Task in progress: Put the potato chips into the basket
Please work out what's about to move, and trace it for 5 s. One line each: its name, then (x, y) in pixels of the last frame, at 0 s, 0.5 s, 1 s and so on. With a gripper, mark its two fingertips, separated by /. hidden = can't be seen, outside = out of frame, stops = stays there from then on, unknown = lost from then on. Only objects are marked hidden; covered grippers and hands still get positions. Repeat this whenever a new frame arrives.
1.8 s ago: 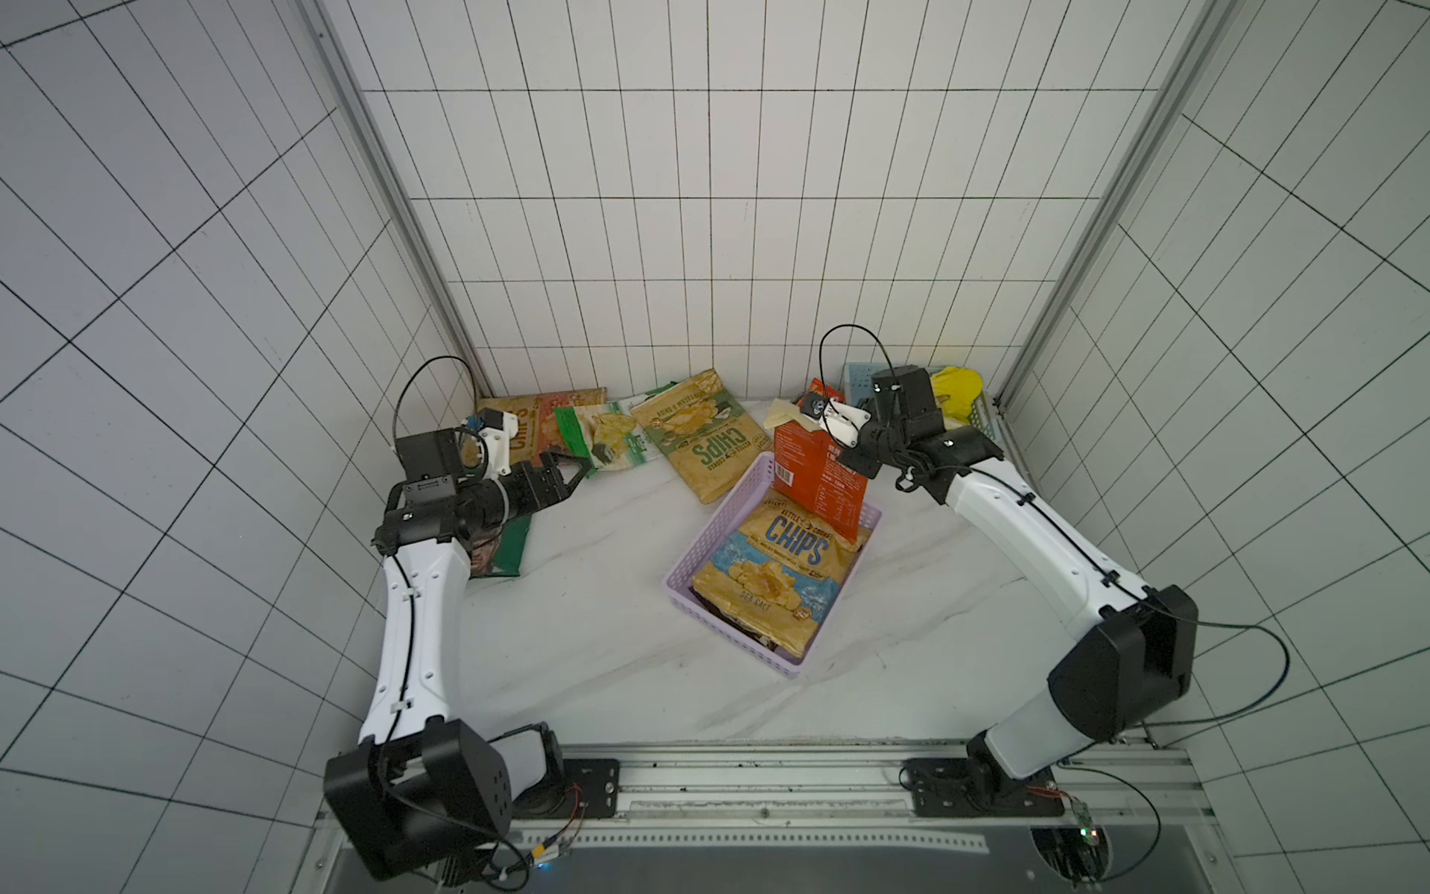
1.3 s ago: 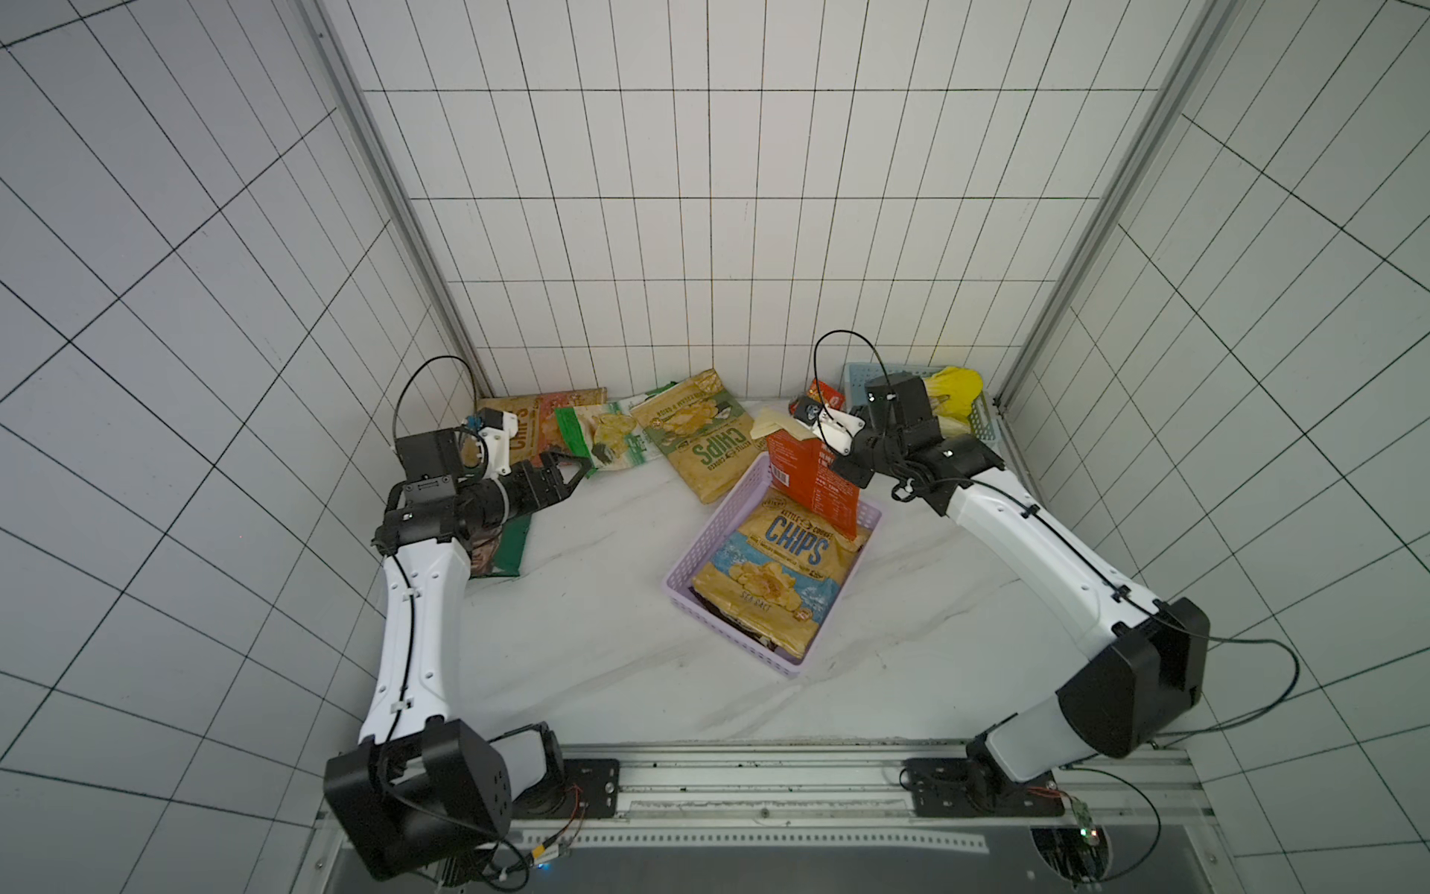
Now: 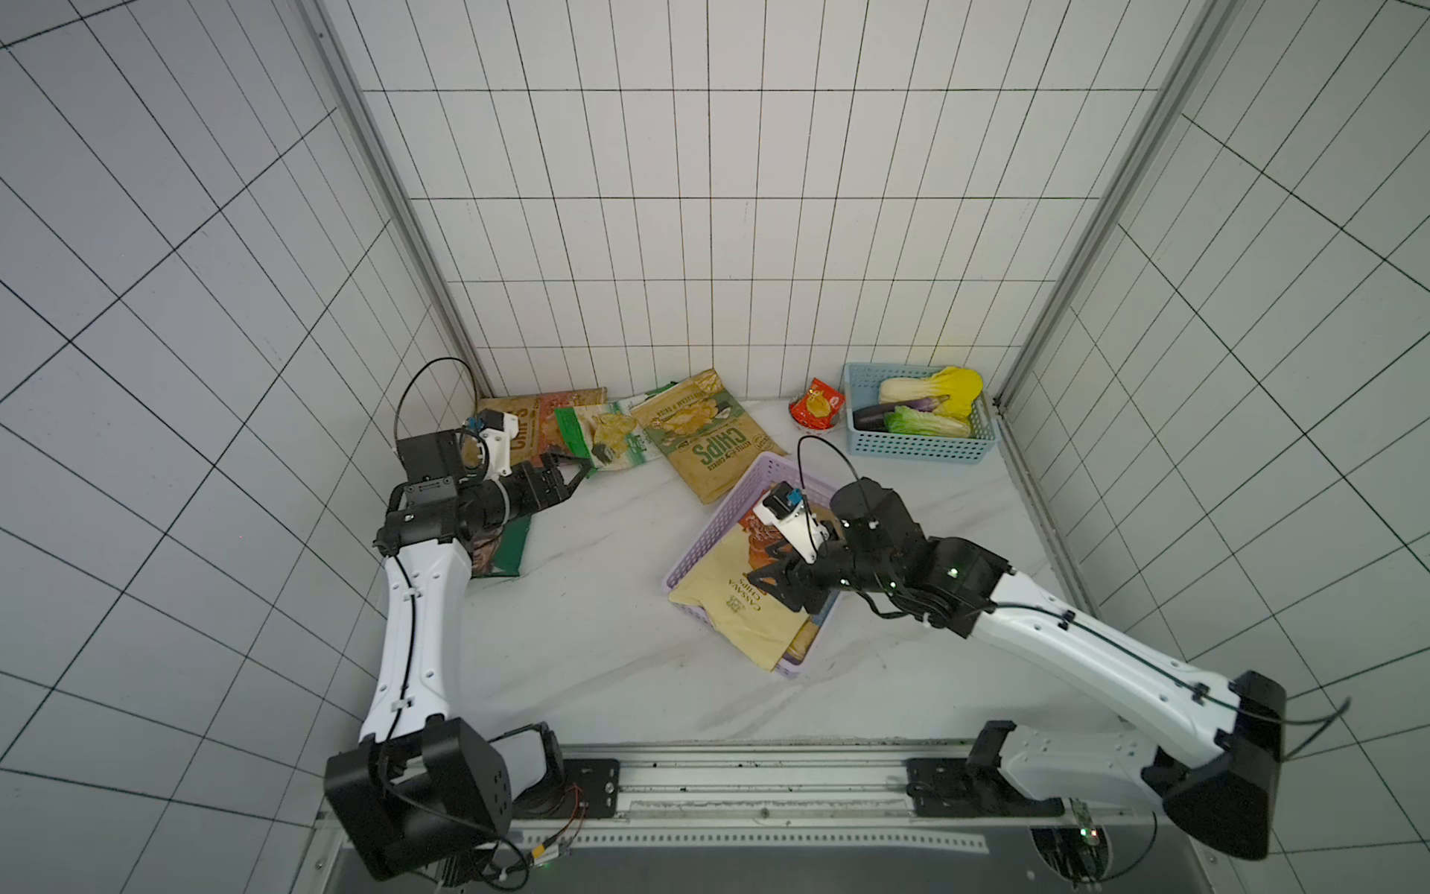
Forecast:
robot's left gripper: (546, 483)/(585, 466) (547, 485)/(586, 468) (547, 487)/(586, 469) (547, 487)/(586, 469) (547, 487)/(586, 469) (546, 487)/(585, 469) (544, 487)/(584, 469) (538, 487)/(581, 472) (503, 508)/(561, 515) (479, 545)/(525, 566) (492, 546)/(523, 567)
robot's right gripper: (749, 578)/(767, 553) (730, 604)/(748, 595) (768, 586)/(789, 578) (779, 576)/(799, 567) (791, 561)/(811, 553) (767, 548)/(785, 542) (727, 614)/(740, 610) (735, 593)/(752, 585) (774, 559)/(792, 550) stops

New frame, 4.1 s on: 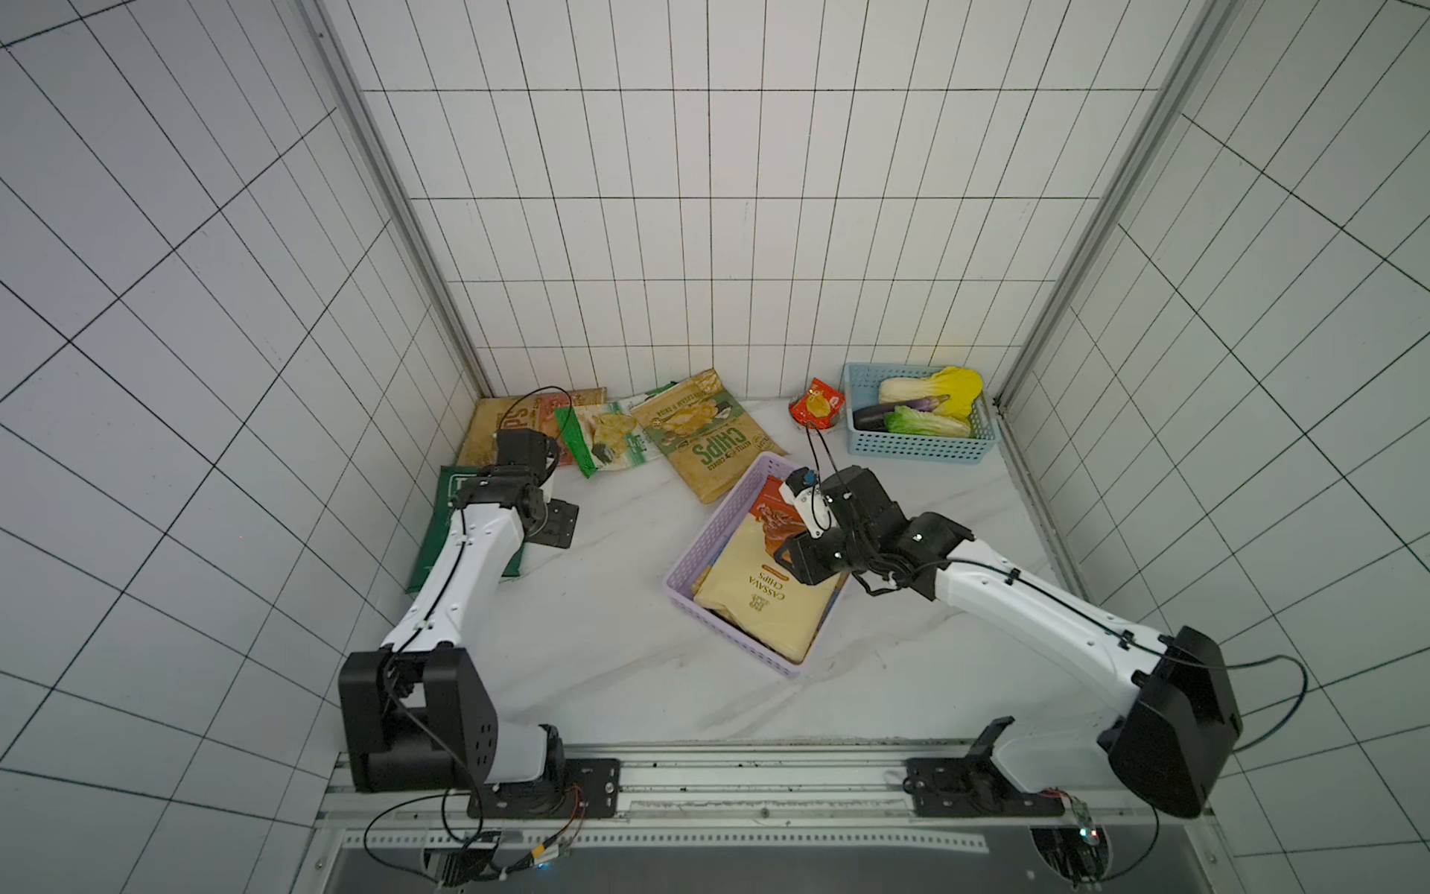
robot's left gripper: (503, 519)/(558, 530) (480, 545)/(524, 567) (493, 545)/(523, 566) (492, 507)/(537, 523) (494, 516)/(540, 534) (522, 479)/(553, 507) (542, 477)/(564, 509) (536, 501)/(554, 537) (500, 536)/(528, 570) (489, 556)/(516, 584) (481, 575)/(503, 600)
robot's right gripper: (775, 559)/(793, 550) (778, 566)/(796, 557) (776, 561)/(793, 552) (725, 547)/(741, 543) (653, 518)/(670, 519) (709, 493)/(726, 493) (717, 503)/(735, 502) stops

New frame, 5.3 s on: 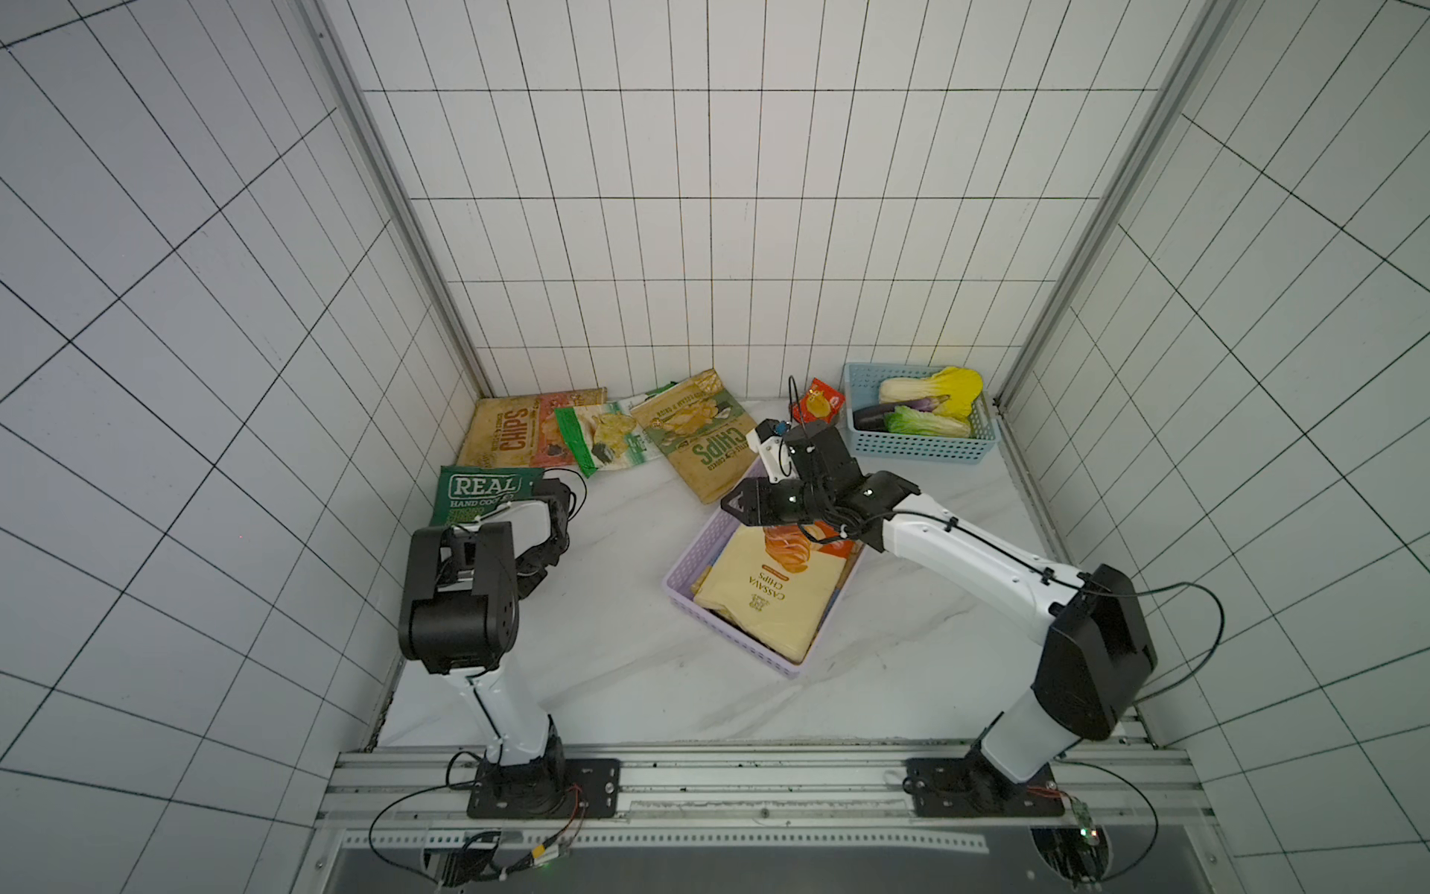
dark green REAL chips bag: (474, 525) (474, 525) (474, 525) (474, 525) (474, 525) (474, 525) (474, 525) (474, 525) (477, 527) (483, 531) (516, 545)
robot's left gripper: (474, 575)/(495, 597) (475, 581)/(490, 597) (484, 587)/(485, 588) (474, 571)/(493, 590) (476, 565)/(496, 587) (478, 559)/(498, 582) (502, 550)/(522, 579) (499, 557)/(514, 578) (500, 570)/(501, 571) (506, 564)/(507, 565) (532, 575)/(533, 576)

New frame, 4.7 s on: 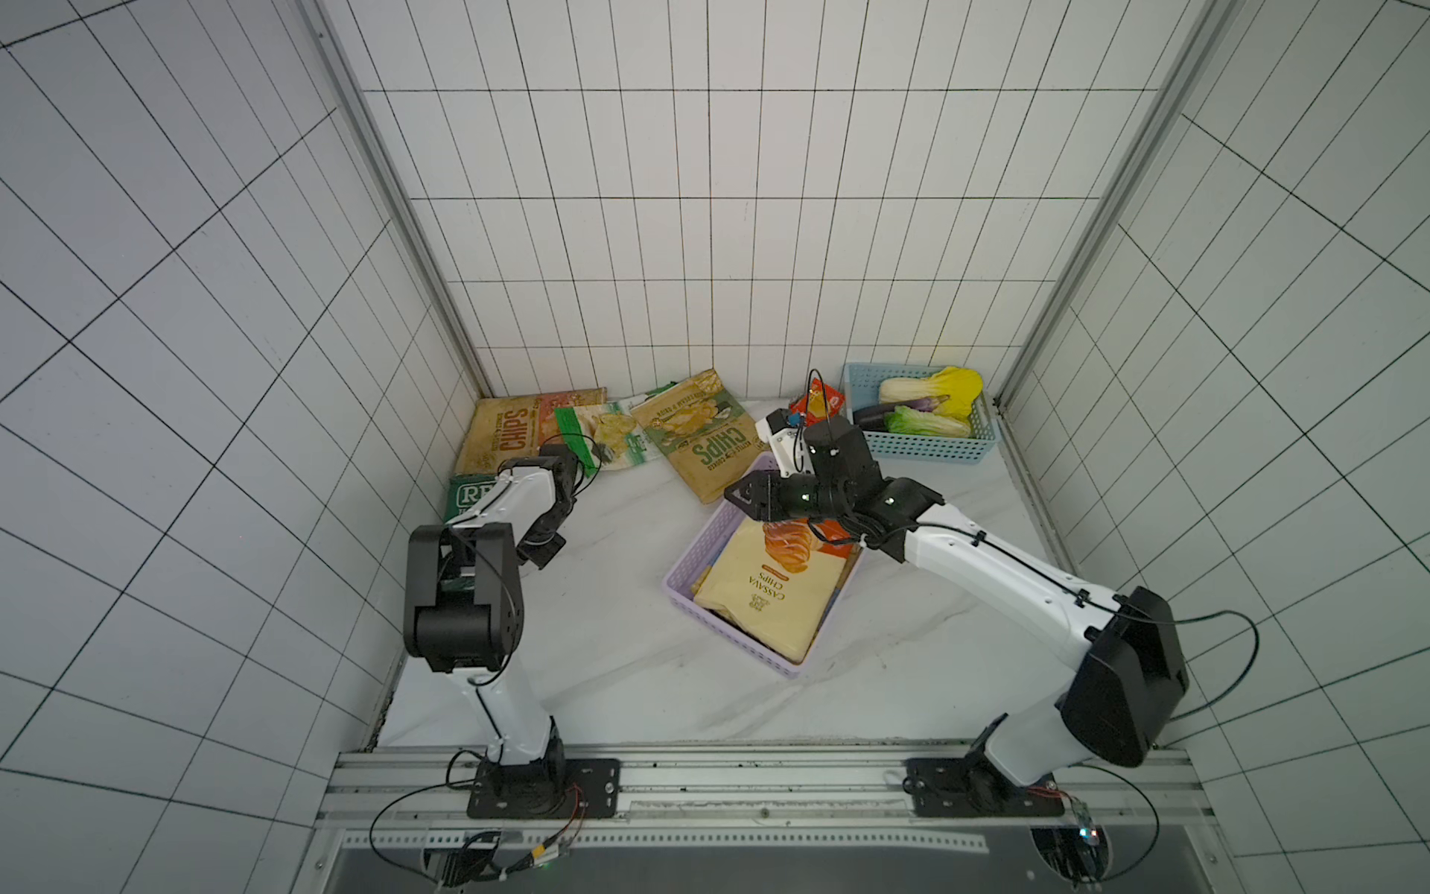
dark green REAL chips bag: (485, 532) (537, 554) (555, 572) (557, 581) (556, 583) (554, 586) (556, 589) (576, 552) (617, 511) (668, 495) (714, 508)
robot's left gripper: (511, 562)/(512, 563) (547, 586)/(548, 587) (563, 607)/(564, 608) (561, 604)/(562, 605) (560, 605)/(561, 606) (558, 604)/(559, 605) (557, 604)/(558, 604) (556, 588)/(557, 589) (550, 539)/(552, 540) (611, 526)/(613, 527) (675, 529)/(676, 530)
robot's right gripper: (726, 492)/(741, 491) (719, 499)/(734, 498) (675, 528)/(692, 533) (622, 516)/(643, 526) (608, 530)/(630, 545) (602, 529)/(621, 545) (609, 538)/(615, 544) (605, 507)/(606, 508) (621, 420)/(623, 421) (715, 454)/(717, 455) (777, 460)/(778, 462)

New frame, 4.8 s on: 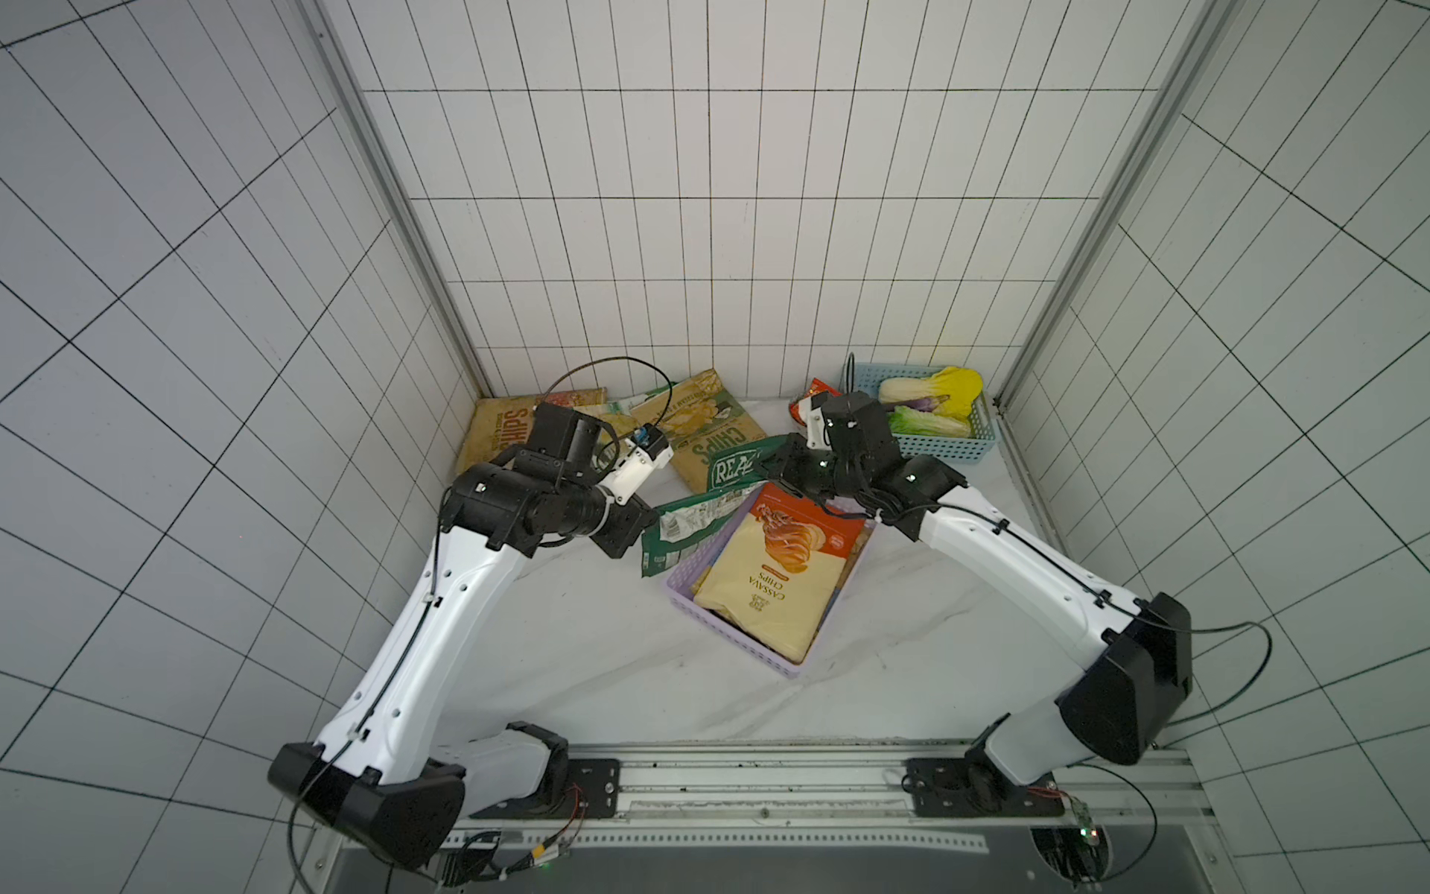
dark green REAL chips bag: (708, 505) (723, 512) (738, 518) (741, 522) (745, 528) (758, 547) (763, 559) stops
robot's left gripper: (648, 517)/(649, 518) (696, 534)/(698, 535) (711, 547)/(712, 549) (690, 541)/(691, 542) (697, 557)/(698, 558) (706, 582)/(735, 640) (618, 529)/(666, 561) (616, 549)/(665, 568) (614, 546)/(664, 565) (603, 524)/(655, 543) (618, 465)/(664, 470)
robot's right gripper: (759, 462)/(761, 464) (793, 461)/(794, 462) (792, 464)/(793, 466) (776, 474)/(778, 476) (777, 474)/(778, 476) (821, 483)/(842, 498) (766, 527)/(785, 531) (753, 614)/(768, 619) (782, 566)/(796, 574) (805, 527)/(819, 537) (821, 483)/(835, 491)

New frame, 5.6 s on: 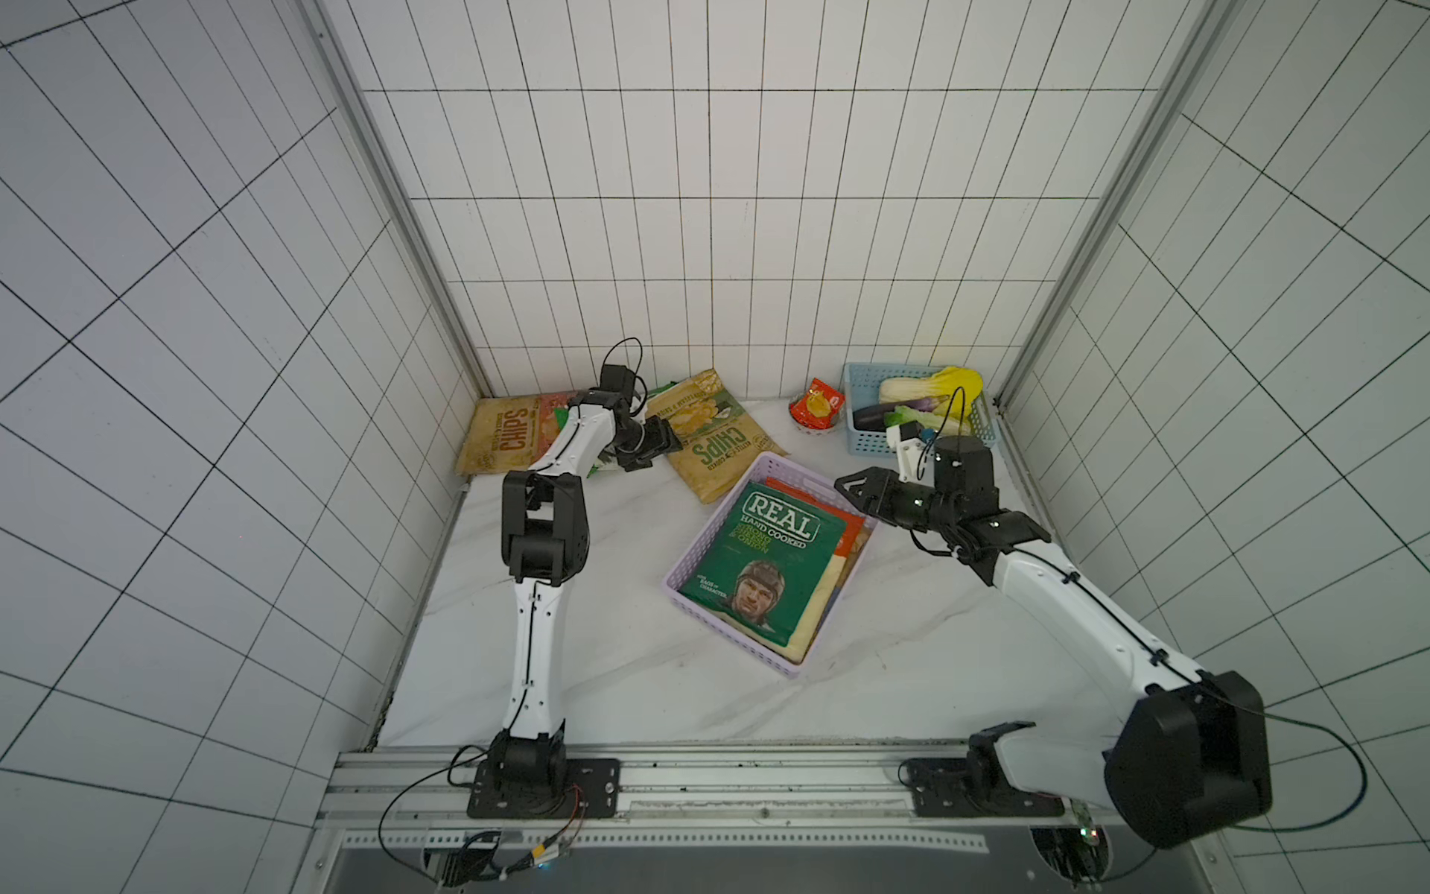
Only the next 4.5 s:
tan chips bag with green lettering: (702, 434) (706, 434) (705, 429) (695, 409) (683, 386) (689, 398) (721, 464) (755, 529) (786, 538) (801, 552)
robot's left gripper: (654, 462)/(681, 449) (675, 456)/(692, 443) (683, 445)/(684, 444) (667, 414)/(668, 414) (662, 374)/(663, 374) (668, 387)/(669, 387) (704, 452)/(705, 453) (739, 527)/(740, 527) (760, 515)/(761, 515) (777, 538)/(777, 537)
robot's right gripper: (836, 483)/(850, 490) (842, 486)/(855, 493) (844, 490)/(857, 497) (841, 495)/(853, 501) (836, 497)/(848, 503) (853, 499)/(867, 504) (906, 509)/(922, 515) (940, 519)/(957, 523) stops

